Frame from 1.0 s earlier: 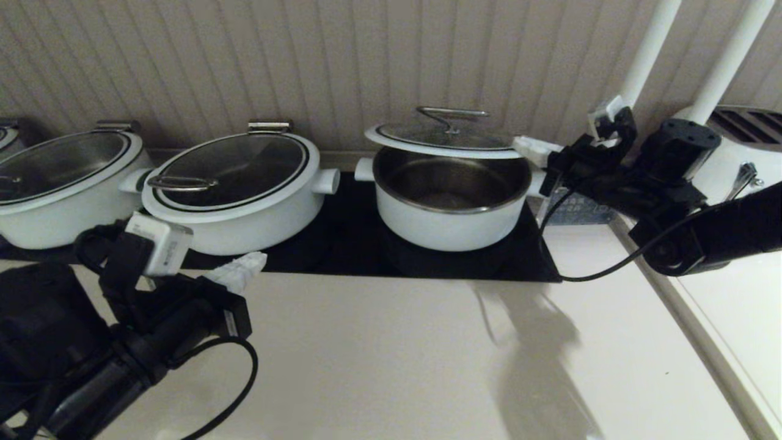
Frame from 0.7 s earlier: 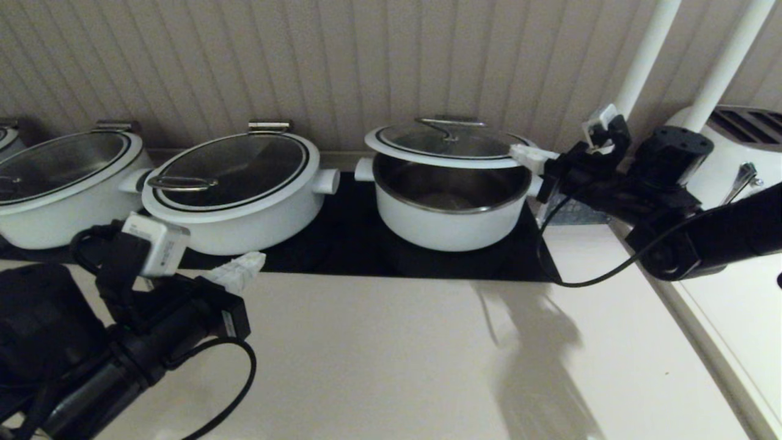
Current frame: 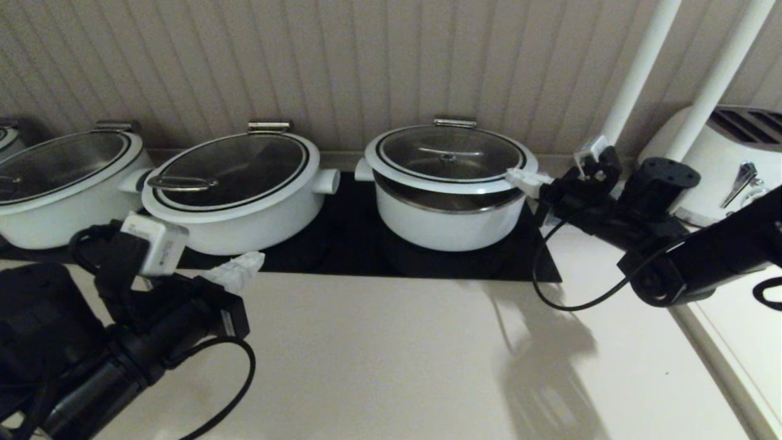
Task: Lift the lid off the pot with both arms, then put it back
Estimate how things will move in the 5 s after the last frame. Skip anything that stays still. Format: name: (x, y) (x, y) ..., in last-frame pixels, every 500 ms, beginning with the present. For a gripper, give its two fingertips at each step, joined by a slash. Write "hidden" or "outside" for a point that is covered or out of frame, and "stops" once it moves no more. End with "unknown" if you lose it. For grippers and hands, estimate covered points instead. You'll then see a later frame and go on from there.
robot's left gripper: (257, 255)/(260, 256) (257, 256)/(260, 256) (255, 256)/(257, 256) (252, 257)/(254, 257) (250, 251)/(252, 251) (249, 239)/(251, 240) (207, 253)/(209, 253) (113, 313)/(116, 313) (50, 420)/(54, 420) outside outside
robot's right gripper: (504, 171)/(505, 170) (503, 190)/(504, 189) (501, 198)/(502, 197) (504, 194)/(505, 193) (520, 174)/(521, 173) (565, 141)/(566, 140) (612, 174)/(614, 173) (620, 219)/(621, 218) (626, 248)/(628, 247) (666, 276)/(668, 275) (683, 291)/(686, 291)

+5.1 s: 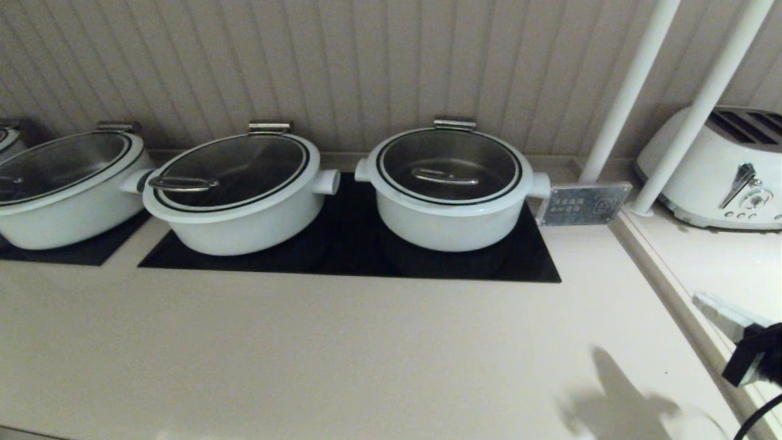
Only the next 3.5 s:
robot's right gripper: (685, 296)/(687, 295) (705, 340)/(708, 339) (746, 432)/(748, 431) outside outside outside stops

